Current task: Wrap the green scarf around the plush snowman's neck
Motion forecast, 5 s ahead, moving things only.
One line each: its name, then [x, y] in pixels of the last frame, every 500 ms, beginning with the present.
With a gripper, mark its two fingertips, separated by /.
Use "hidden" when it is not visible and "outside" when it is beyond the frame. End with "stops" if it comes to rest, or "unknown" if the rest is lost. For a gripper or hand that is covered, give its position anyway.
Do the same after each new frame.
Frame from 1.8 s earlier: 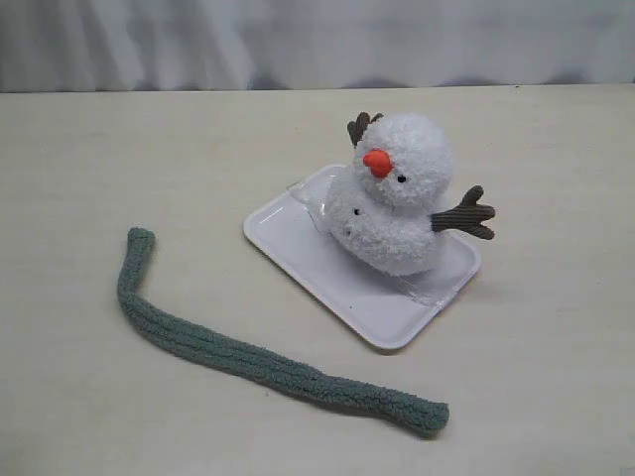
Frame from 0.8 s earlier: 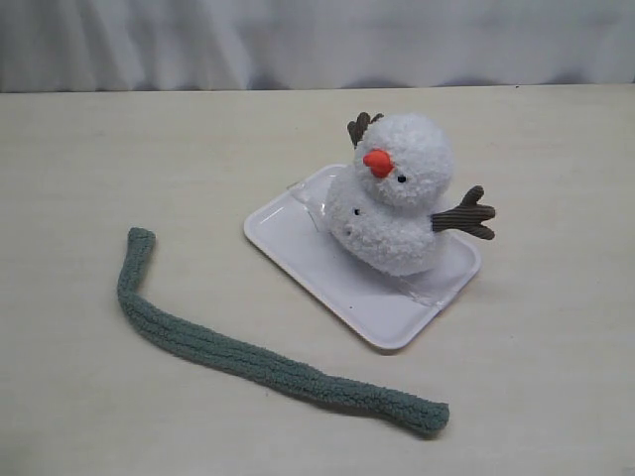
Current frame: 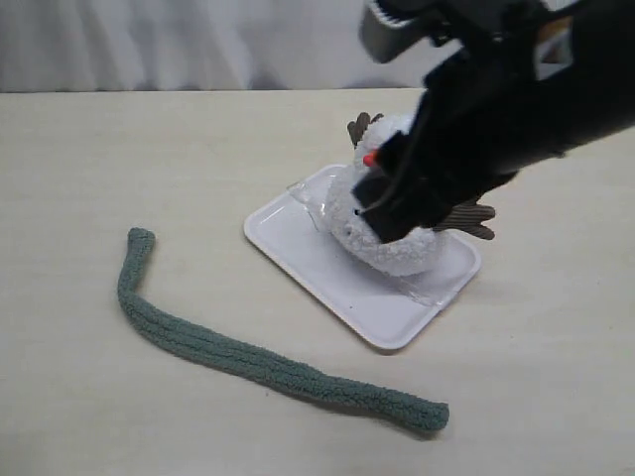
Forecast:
green scarf: [254, 357] [254, 357] [254, 357] [254, 357] [262, 364] [246, 287] [230, 210] [338, 123] [373, 146] [391, 171] [398, 176]
black robot gripper: [395, 216]/[365, 188] [295, 315]/[295, 274] [215, 395]/[239, 343] [220, 395]/[241, 347] [236, 369]/[243, 352] [231, 264]/[240, 249] [226, 159]/[236, 147] [335, 70]/[345, 60] [370, 83]/[377, 71] [394, 101]/[399, 87] [410, 106]/[415, 91]

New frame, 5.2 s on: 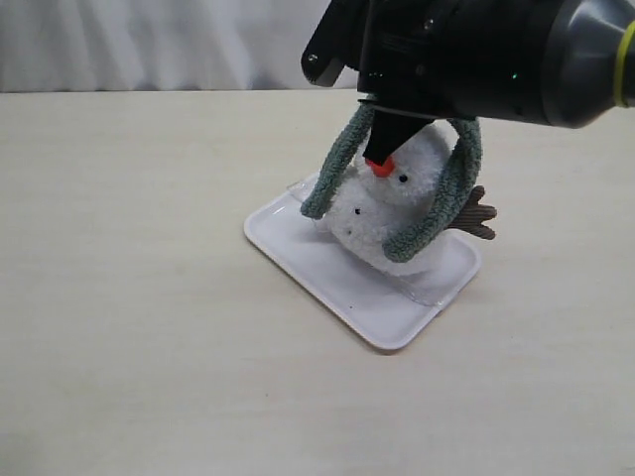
green scarf: [401, 174] [401, 176] [401, 178] [399, 177] [395, 182] [394, 184] stops
black robot gripper: [416, 105]/[421, 90] [411, 111]/[435, 94] [415, 127]/[454, 108] [456, 185]/[489, 163] [445, 204]/[474, 186] [438, 221]/[462, 196] [433, 253]/[441, 195] [428, 276]/[422, 197] [423, 270]/[408, 218] [419, 272]/[400, 235] [414, 286]/[401, 246]

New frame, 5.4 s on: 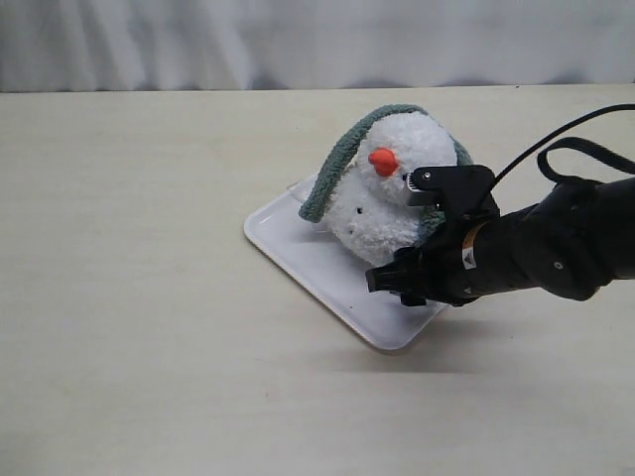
green scarf: [396, 186] [394, 185] [382, 178] [377, 181] [379, 180] [388, 183] [388, 184] [389, 185] [389, 185] [393, 192] [398, 205]
white plush snowman: [400, 195] [396, 194] [387, 198] [380, 203] [383, 202] [397, 195] [397, 195] [398, 195] [398, 195] [403, 200] [408, 209]
black robot gripper: [411, 297]/[402, 256] [417, 278]/[412, 258] [365, 248]/[362, 230] [349, 270]/[347, 250] [338, 292]/[334, 246] [314, 319]/[307, 264] [334, 232]/[346, 189] [355, 144]/[385, 113] [366, 119]/[402, 94] [368, 143]/[406, 117] [364, 170]/[406, 138]

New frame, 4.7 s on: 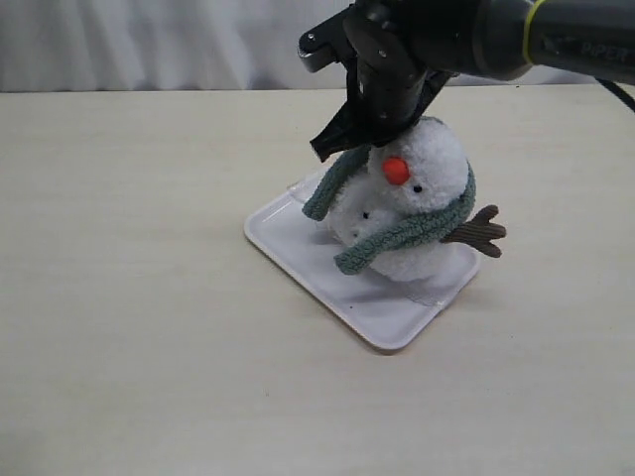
green scarf: [396, 196] [400, 210] [395, 199] [394, 195] [398, 205] [395, 222] [387, 224] [387, 215] [393, 204] stops
white plush snowman: [407, 202] [409, 213] [403, 201] [403, 197] [406, 205] [402, 220] [391, 220] [392, 210] [399, 200] [402, 198] [405, 198]
black robot gripper: [369, 155]/[409, 127] [361, 179]/[404, 145] [362, 131]/[401, 104] [376, 119]/[411, 95] [379, 146]/[418, 118] [371, 176]/[413, 149] [355, 167]/[400, 138] [342, 177]/[367, 138] [333, 210]/[322, 159] [336, 218]/[316, 169] [339, 221]/[317, 177]

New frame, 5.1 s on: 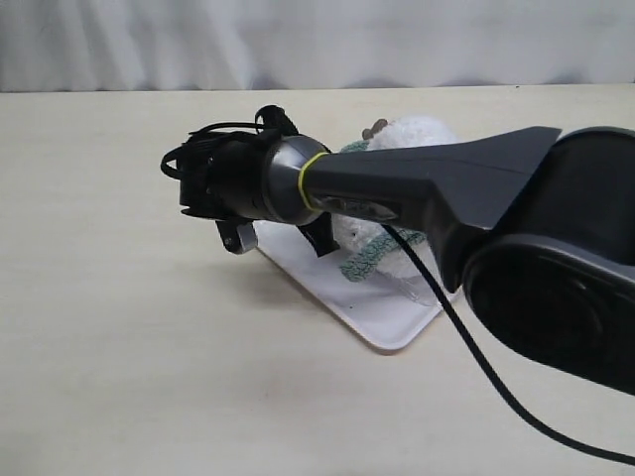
green scarf: [396, 201] [392, 213] [392, 220] [403, 218] [416, 220] [428, 222] [431, 214] [430, 208] stops
white plush snowman: [406, 198] [395, 207] [393, 212] [405, 210] [419, 211] [432, 212] [437, 202] [433, 195] stops
white rectangular tray: [362, 257] [362, 257] [362, 257] [365, 257] [373, 256] [380, 255] stops
black robot gripper: [339, 222]/[317, 178] [316, 212]/[311, 196] [324, 237]/[318, 221] [349, 254]/[342, 238] [371, 262]/[364, 246] [381, 268]/[374, 252] [381, 254]/[370, 233] [395, 266]/[373, 222] [418, 288]/[388, 230] [435, 295]/[406, 242] [432, 286]/[409, 244]

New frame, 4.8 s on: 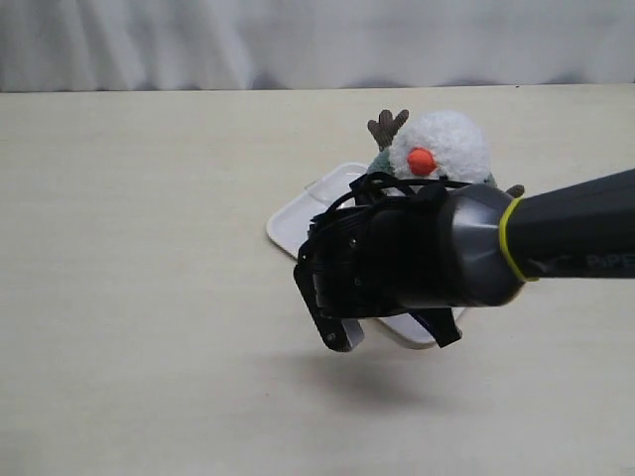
green scarf: [430, 208] [429, 208] [425, 204] stops
white plush snowman: [431, 194] [432, 193] [426, 194] [417, 197] [414, 199] [422, 195] [430, 193] stops
black robot gripper: [435, 291]/[407, 240] [427, 275]/[412, 245] [402, 251]/[397, 236] [369, 249]/[366, 233] [357, 253]/[354, 236] [342, 248]/[339, 178] [349, 268]/[335, 202] [349, 269]/[341, 202] [322, 217]/[342, 171] [322, 206]/[362, 171] [352, 238]/[390, 203]

